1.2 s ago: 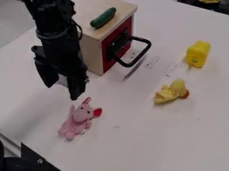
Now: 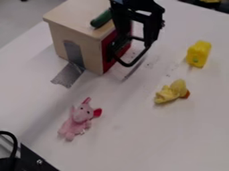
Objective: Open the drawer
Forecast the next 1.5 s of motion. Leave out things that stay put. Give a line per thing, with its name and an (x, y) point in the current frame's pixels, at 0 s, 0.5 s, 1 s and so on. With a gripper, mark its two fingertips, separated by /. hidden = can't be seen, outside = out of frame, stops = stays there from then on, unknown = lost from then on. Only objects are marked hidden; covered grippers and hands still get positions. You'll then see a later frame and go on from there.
wooden drawer with red front: (99, 37) (99, 37) (105, 39) (117, 45)
black robot gripper: (123, 39)/(147, 48) (126, 54)/(148, 66) (134, 68)/(150, 79) (149, 80)/(157, 85)

